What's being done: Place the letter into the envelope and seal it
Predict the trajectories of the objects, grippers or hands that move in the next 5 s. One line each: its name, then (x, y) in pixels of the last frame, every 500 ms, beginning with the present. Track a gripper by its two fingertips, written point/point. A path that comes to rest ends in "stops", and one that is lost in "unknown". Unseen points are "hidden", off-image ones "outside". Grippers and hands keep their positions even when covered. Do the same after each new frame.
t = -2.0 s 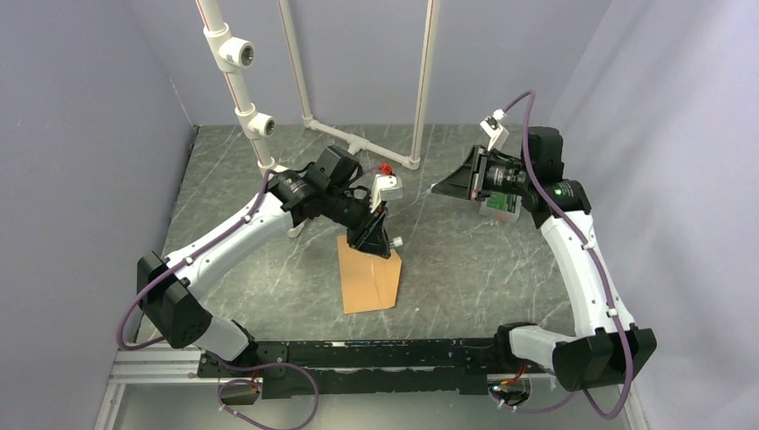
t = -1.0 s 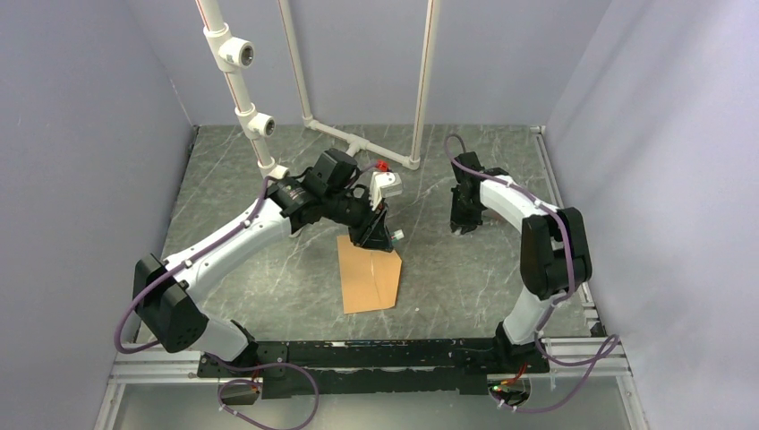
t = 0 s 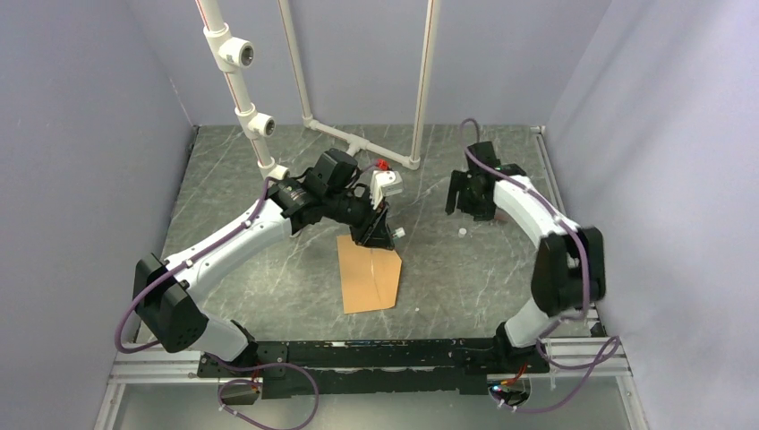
green and white glue stick: (393, 236) (411, 193) (416, 160) (416, 158) (414, 156) (406, 161) (405, 167) (407, 168) (405, 167) (402, 169) (399, 169)
robot's left gripper: (392, 241)/(394, 246) (415, 192)/(418, 194) (417, 165)/(422, 165) (420, 163)/(424, 162) (418, 162)/(423, 160) (410, 170)/(417, 171) (409, 176)/(412, 177) (412, 177)/(415, 178) (408, 173)/(414, 176) (400, 170)/(409, 173) (403, 176)/(407, 178)
robot's right gripper: (450, 213)/(475, 218) (433, 193)/(451, 195) (406, 190)/(425, 187) (410, 173)/(422, 172) (412, 172)/(416, 172) (405, 179)/(408, 177) (403, 186)/(406, 184) (391, 191)/(401, 187) (391, 188)/(395, 186) (388, 191)/(392, 189) (384, 194)/(388, 191)

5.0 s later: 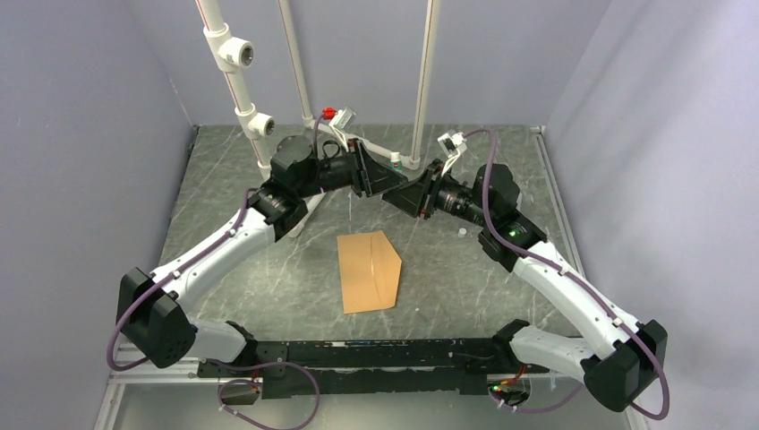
green and white glue stick: (398, 169) (398, 170) (389, 158) (383, 142) (382, 142) (385, 146) (386, 159) (387, 152) (389, 146) (391, 158) (390, 157)
robot's left gripper: (403, 176)/(407, 179) (405, 177)/(406, 179) (397, 163)/(398, 164) (391, 148)/(393, 148) (390, 148)/(392, 148) (394, 156)/(396, 158) (392, 159)/(394, 162) (397, 155)/(399, 155) (398, 154)/(400, 154) (397, 157)/(398, 159) (402, 183)/(400, 187)
robot's right gripper: (384, 194)/(387, 191) (384, 201)/(385, 197) (396, 189)/(410, 175) (388, 174)/(406, 165) (385, 158)/(389, 157) (392, 168)/(392, 167) (394, 192)/(398, 171) (390, 169)/(410, 159) (389, 168)/(400, 161) (387, 170)/(392, 167) (391, 202)/(390, 196)

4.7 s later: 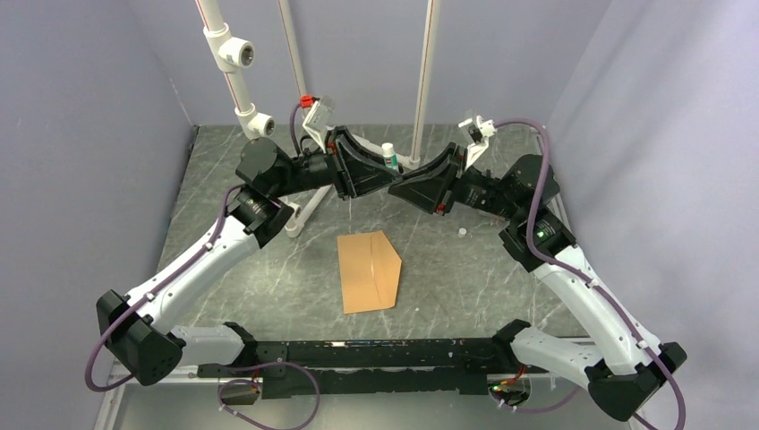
green and white glue stick: (393, 164) (388, 149) (385, 142) (385, 142) (384, 155) (387, 167) (386, 161) (383, 160) (380, 174) (379, 162) (380, 140)
robot's left gripper: (401, 169)/(401, 173) (399, 162)/(399, 166) (394, 146)/(396, 147) (394, 148)/(396, 149) (396, 156)/(397, 159) (399, 184)/(398, 189) (392, 162)/(393, 165) (393, 160)/(393, 163) (391, 185)/(390, 190) (390, 166)/(390, 170) (389, 142)/(390, 142)
robot's right gripper: (390, 186)/(391, 182) (396, 204)/(402, 176) (384, 176)/(406, 155) (382, 167)/(398, 156) (383, 173)/(385, 171) (375, 212)/(375, 208) (377, 199)/(391, 179) (375, 173)/(376, 172) (371, 207)/(371, 202) (386, 197)/(395, 167) (390, 163)/(413, 131)

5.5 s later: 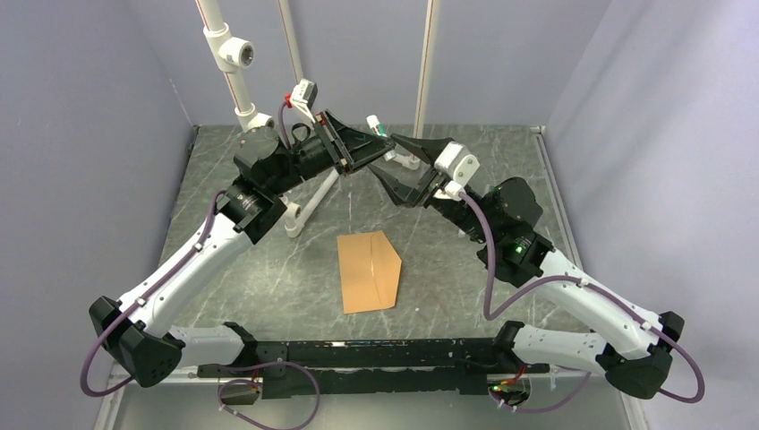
green and white glue stick: (381, 137) (380, 134) (376, 129) (376, 130) (377, 132) (377, 135) (385, 163) (391, 186) (390, 192) (392, 181) (395, 170)
robot's left gripper: (392, 143)/(393, 141) (392, 142)/(393, 140) (389, 135)/(389, 134) (387, 134)/(387, 132) (389, 139)/(389, 138) (388, 148)/(392, 146) (382, 158)/(388, 168) (382, 179)/(381, 182) (380, 186)/(380, 187) (382, 178)/(382, 179) (387, 160)/(386, 160)
robot's right gripper: (370, 161)/(391, 134) (379, 155)/(394, 140) (375, 148)/(394, 131) (374, 148)/(388, 134) (373, 148)/(388, 135) (384, 143)/(389, 139) (395, 170)/(400, 164) (396, 192)/(400, 186) (396, 197)/(399, 190) (384, 209)/(407, 168) (368, 185)/(383, 157)

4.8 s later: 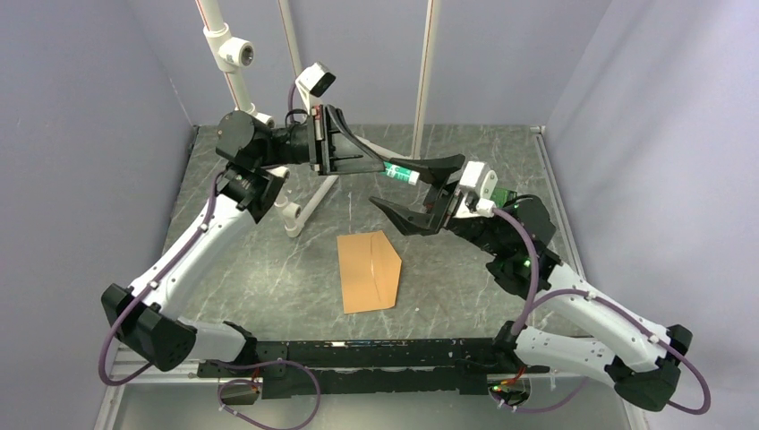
robot's left gripper: (385, 164)/(384, 164) (387, 161)/(386, 161) (385, 162)/(384, 162) (384, 163)/(382, 162) (374, 171)/(381, 176) (374, 214)/(388, 221) (360, 253)/(363, 253) (352, 249)/(354, 249) stops
robot's right gripper: (371, 195)/(389, 160) (381, 177)/(399, 147) (373, 171)/(381, 154) (373, 167)/(378, 156) (402, 168)/(408, 160) (414, 206)/(421, 204) (402, 237)/(409, 236) (392, 247)/(398, 246) (368, 259)/(374, 257) (363, 263)/(369, 261) (363, 265)/(370, 262)

